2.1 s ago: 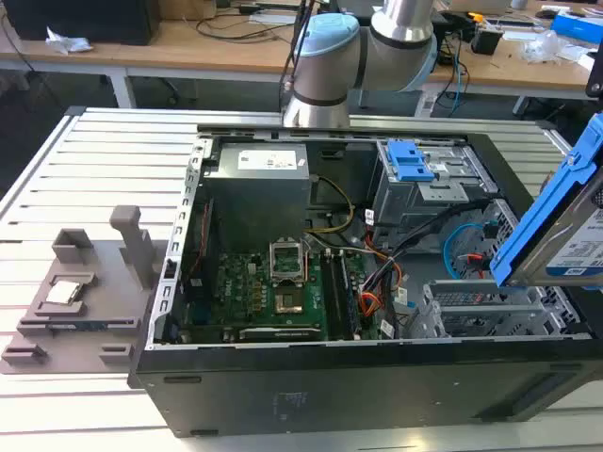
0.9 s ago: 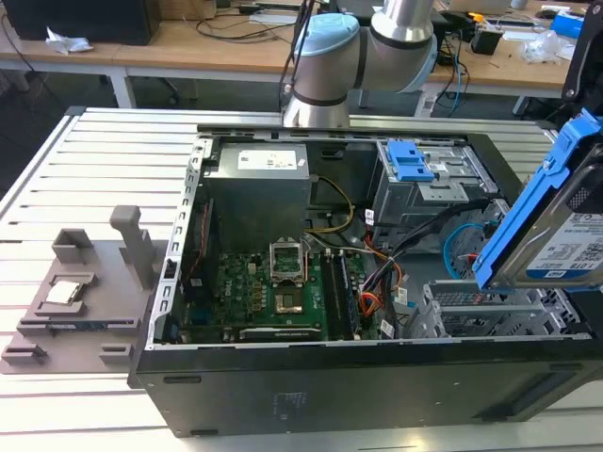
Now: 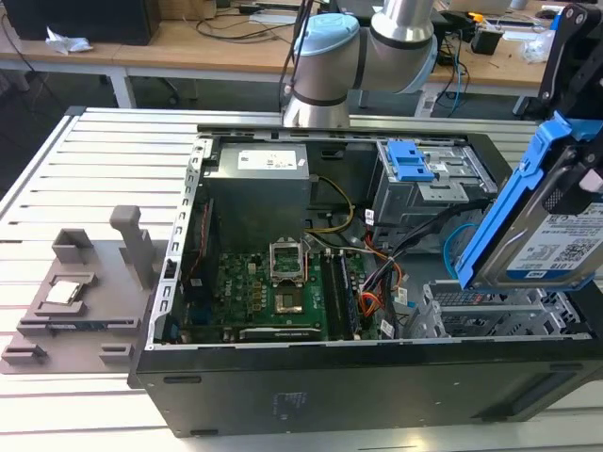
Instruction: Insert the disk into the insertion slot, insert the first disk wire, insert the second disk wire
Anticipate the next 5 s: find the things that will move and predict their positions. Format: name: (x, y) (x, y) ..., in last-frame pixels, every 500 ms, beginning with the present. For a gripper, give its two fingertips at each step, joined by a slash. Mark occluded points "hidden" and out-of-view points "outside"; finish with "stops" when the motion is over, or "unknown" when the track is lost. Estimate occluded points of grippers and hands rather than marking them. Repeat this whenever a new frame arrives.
hard disk in blue caddy: (567, 211) (562, 216) (559, 221) (557, 223) (554, 226) (551, 230) (549, 233) (547, 236) (544, 240) (540, 241) (537, 241)
gripper: (539, 177)/(558, 204) (535, 183)/(554, 210) (532, 187)/(551, 213) (531, 189)/(549, 215) (528, 193)/(546, 220) (525, 199)/(542, 225) (523, 201)/(540, 228) (521, 204)/(537, 231) (518, 208)/(535, 234) (516, 212)/(532, 238) (513, 215)/(529, 242)

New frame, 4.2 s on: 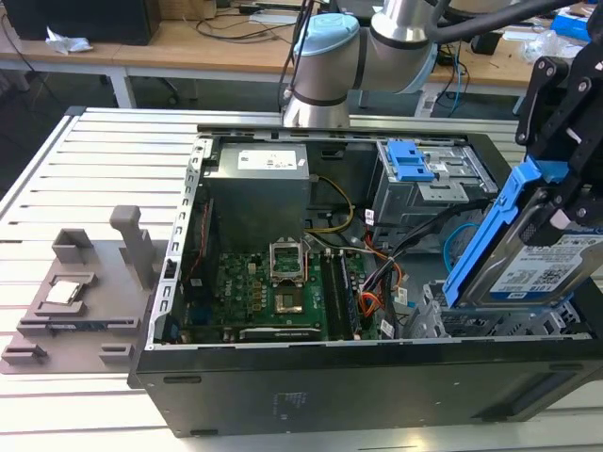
hard disk in blue caddy: (543, 241) (539, 241) (535, 240) (531, 240) (526, 237) (523, 237) (522, 238) (520, 241) (517, 245) (514, 250) (510, 254)
gripper: (517, 210)/(533, 236) (515, 213)/(531, 239) (512, 217)/(528, 243) (504, 212)/(518, 237) (499, 207)/(512, 231) (497, 207)/(511, 231) (496, 208)/(509, 231) (494, 212)/(507, 235) (491, 217)/(504, 240) (488, 222)/(500, 245) (484, 229)/(495, 252)

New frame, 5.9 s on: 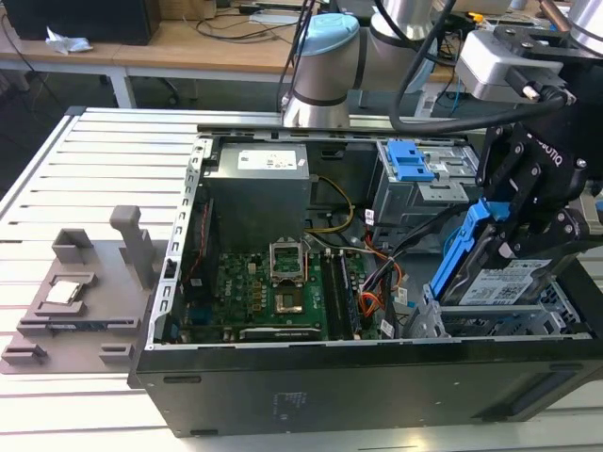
hard disk in blue caddy: (504, 263) (488, 287) (465, 320) stops
gripper: (478, 237)/(489, 260) (478, 237)/(489, 260) (477, 234)/(491, 263) (476, 231)/(493, 266) (482, 245)/(485, 253) (483, 249)/(483, 250) (480, 259)/(480, 260) (480, 270)/(480, 270) stops

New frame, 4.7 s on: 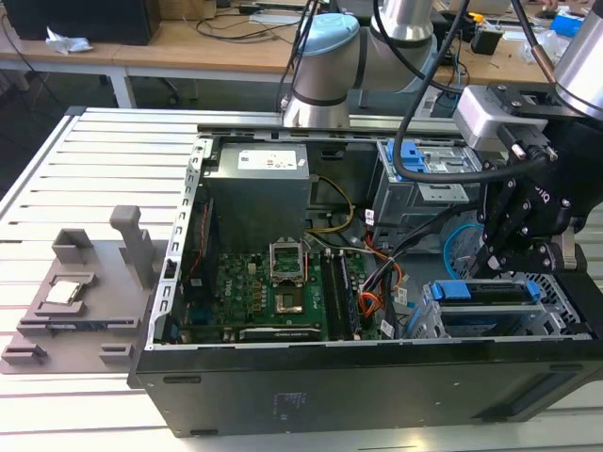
red power wire with black connector: (477, 266) (475, 265) (481, 266) (481, 267) (481, 267) (481, 267) (484, 269) (487, 270) stops
gripper: (480, 270)/(480, 271) (476, 262)/(484, 279) (481, 253)/(489, 268) (487, 256)/(494, 272) (488, 257)/(495, 273) (491, 262)/(493, 267) (491, 263)/(493, 268) (495, 269)/(497, 274) (502, 271)/(504, 276) stops

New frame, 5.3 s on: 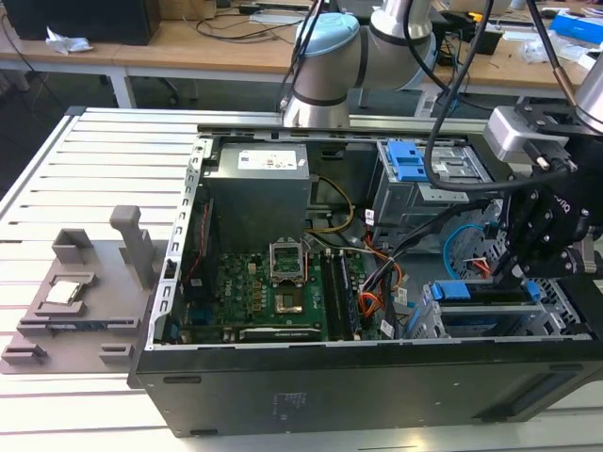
gripper: (502, 275)/(504, 280) (502, 278)/(504, 283) (501, 278)/(504, 284) (504, 271)/(509, 282) (514, 253)/(516, 258) (519, 246)/(520, 246) (520, 245)/(520, 246) (516, 238)/(522, 248) (513, 224)/(518, 234) (504, 216)/(510, 226) (505, 223)/(512, 232)

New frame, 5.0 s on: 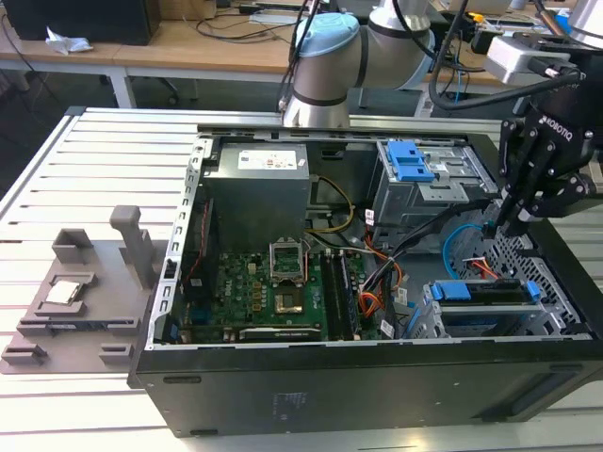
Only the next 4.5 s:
gripper: (505, 223)/(512, 232) (499, 220)/(506, 229) (495, 221)/(502, 229) (483, 226)/(490, 235) (483, 226)/(490, 235) (485, 229)/(488, 232) (485, 229)/(488, 232) (486, 232)/(490, 236) (487, 235)/(490, 239) (482, 230)/(485, 234)

